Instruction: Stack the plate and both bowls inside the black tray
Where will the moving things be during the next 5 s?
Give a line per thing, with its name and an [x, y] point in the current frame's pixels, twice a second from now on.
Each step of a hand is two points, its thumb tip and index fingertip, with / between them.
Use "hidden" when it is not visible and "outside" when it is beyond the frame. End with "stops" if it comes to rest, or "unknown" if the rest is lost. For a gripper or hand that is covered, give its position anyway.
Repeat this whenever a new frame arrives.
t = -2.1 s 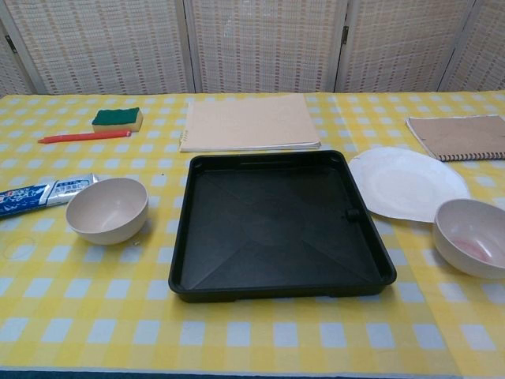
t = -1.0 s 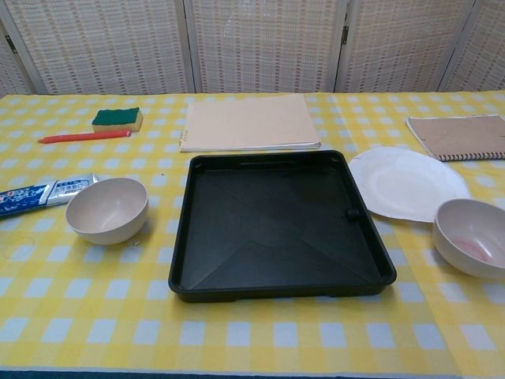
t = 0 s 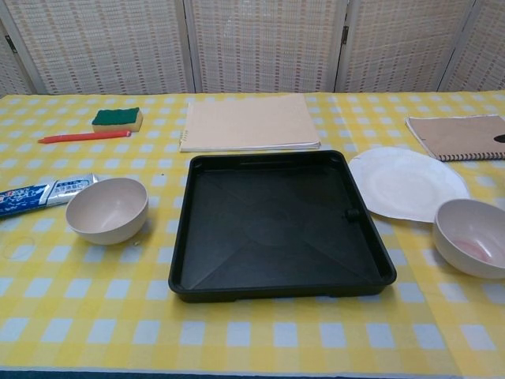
white paper plate: [409, 184] [409, 184] [409, 184] [409, 184] [410, 182] [413, 171] [403, 145] [346, 141] [283, 179] [262, 206] [262, 218]
right robot hand: outside [500, 210]/[473, 192] [489, 214]/[460, 194] [478, 215]/[447, 196] [471, 210]/[451, 197] [468, 198]/[466, 190] [457, 179]/[468, 168] [413, 179]/[420, 165] [351, 209]/[354, 197] [321, 226]/[303, 205] [325, 231]/[280, 183]

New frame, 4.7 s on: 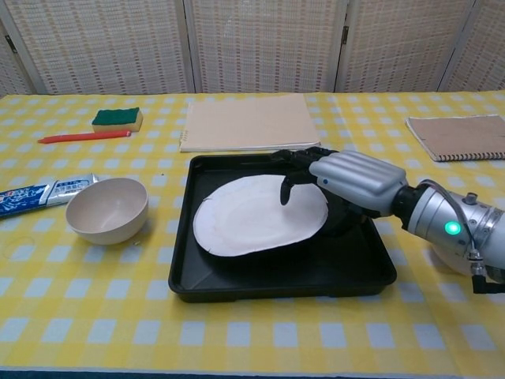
beige bowl with pink stain: [477, 239] [477, 239] [477, 239] [477, 239] [477, 239] [470, 232] [460, 215] [401, 196] [315, 194] [279, 195] [279, 203]
right robot hand: [316, 231]/[283, 204] [331, 230]/[278, 169] [394, 222]/[328, 144] [486, 253]/[451, 216] [503, 268]/[495, 247] [502, 268]/[498, 254] [494, 249]/[493, 239] [436, 225]/[435, 218] [348, 217]/[346, 210] [309, 216]/[306, 210] [318, 205]/[278, 175]

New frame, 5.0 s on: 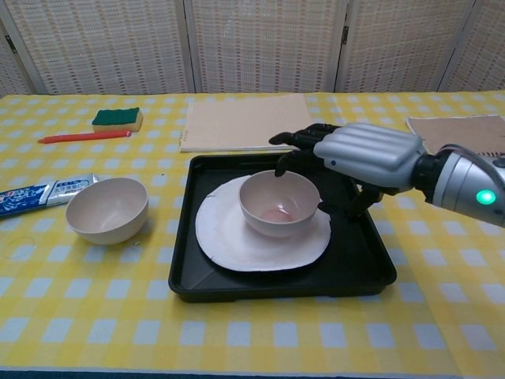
plain beige bowl: [107, 211] [107, 211] [107, 211] [107, 211] [107, 211] [107, 211] [110, 208] [126, 204] [137, 187] [173, 167] [245, 161]
left robot hand: outside outside outside outside outside [70, 244]/[82, 217] [94, 235]/[100, 223] [99, 222]/[104, 216] [109, 195]/[114, 187] [142, 174]/[148, 166] [212, 168]/[218, 160]

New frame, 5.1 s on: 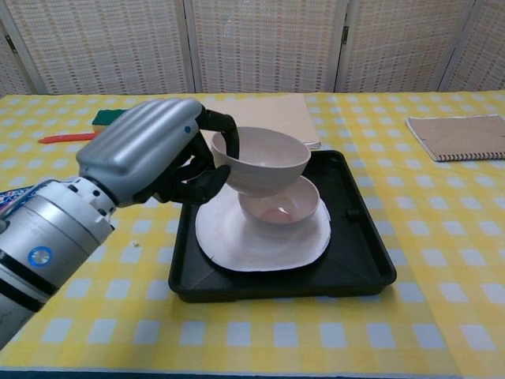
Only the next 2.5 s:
plain beige bowl: [261, 161] [284, 173] [294, 176] [286, 185] [278, 195] [279, 194]
left robot hand: [228, 168]/[234, 159] [257, 182]/[262, 174] [269, 187]/[274, 180] [266, 191]/[273, 184] [252, 197]/[266, 179] [237, 198]/[256, 164]

